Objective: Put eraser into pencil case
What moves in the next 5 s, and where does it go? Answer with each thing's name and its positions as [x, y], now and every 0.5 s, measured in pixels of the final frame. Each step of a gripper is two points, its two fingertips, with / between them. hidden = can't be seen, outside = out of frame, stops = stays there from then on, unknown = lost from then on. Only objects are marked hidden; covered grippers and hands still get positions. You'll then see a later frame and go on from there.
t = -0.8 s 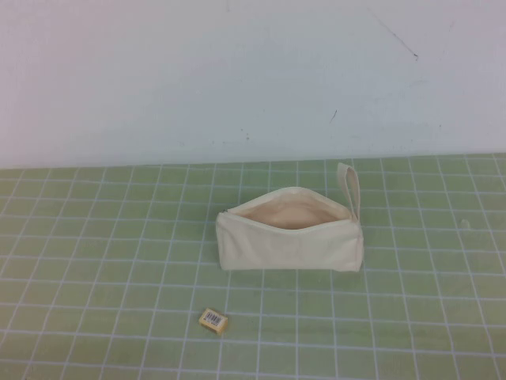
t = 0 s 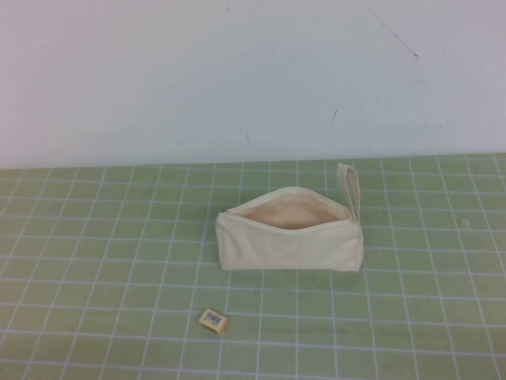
robot's left gripper: outside outside outside outside [26, 248]/[26, 248] [187, 281]/[187, 281] [202, 293]/[231, 309] [199, 317]/[224, 331] [203, 302]/[221, 312] [265, 180]/[284, 187] [259, 153]/[265, 155]

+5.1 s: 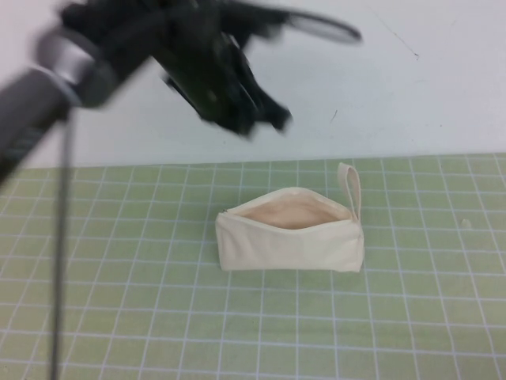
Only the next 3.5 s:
robot's left gripper: [239, 124]/[241, 125] outside [50, 207]/[50, 207] outside outside outside outside outside

